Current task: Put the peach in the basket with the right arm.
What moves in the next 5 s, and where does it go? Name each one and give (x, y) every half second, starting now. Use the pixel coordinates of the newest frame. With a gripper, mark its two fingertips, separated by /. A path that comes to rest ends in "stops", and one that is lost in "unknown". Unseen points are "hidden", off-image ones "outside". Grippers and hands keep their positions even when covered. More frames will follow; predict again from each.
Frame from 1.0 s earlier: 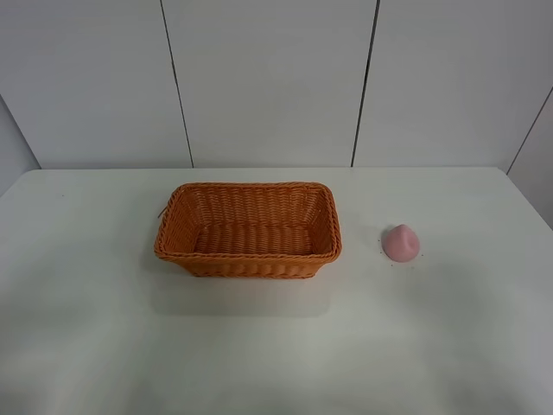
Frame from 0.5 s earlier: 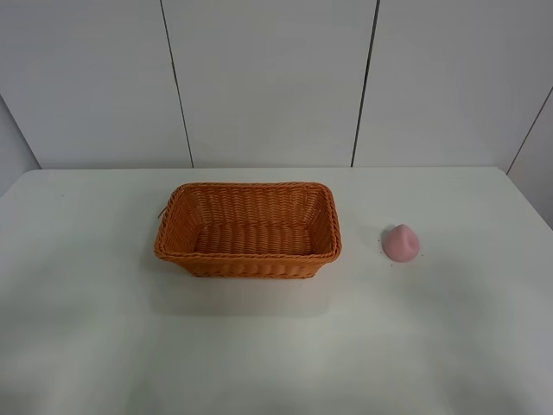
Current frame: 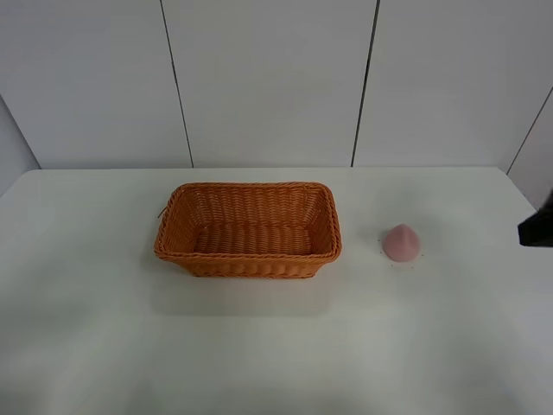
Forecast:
pink peach: (401, 243) (401, 243) (401, 243) (401, 243) (405, 238) (418, 182) (398, 146) (326, 152) (263, 194) (254, 231) (251, 239)
right gripper: outside (434, 208)/(499, 209) (397, 229)/(451, 227) (385, 243)/(434, 241) (398, 248)/(420, 242) (413, 191)/(426, 182) (395, 154)/(404, 145) (323, 160)/(331, 151) (260, 201)/(268, 192) (245, 237)/(269, 222) (228, 207)/(278, 187)

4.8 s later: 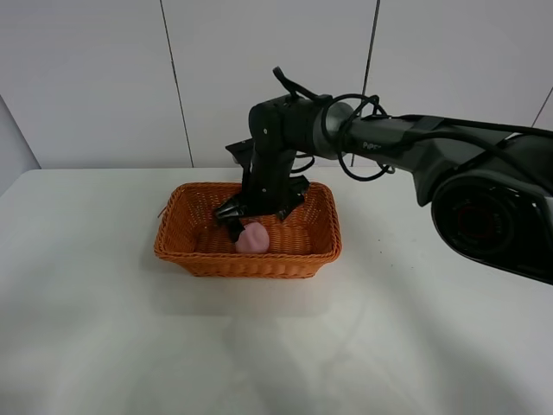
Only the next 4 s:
right gripper: (234, 241)/(282, 220) (218, 156)/(273, 137) (289, 131)/(340, 122) (371, 121)/(424, 118) (409, 123)/(464, 122) (440, 130)/(508, 131) outside outside outside

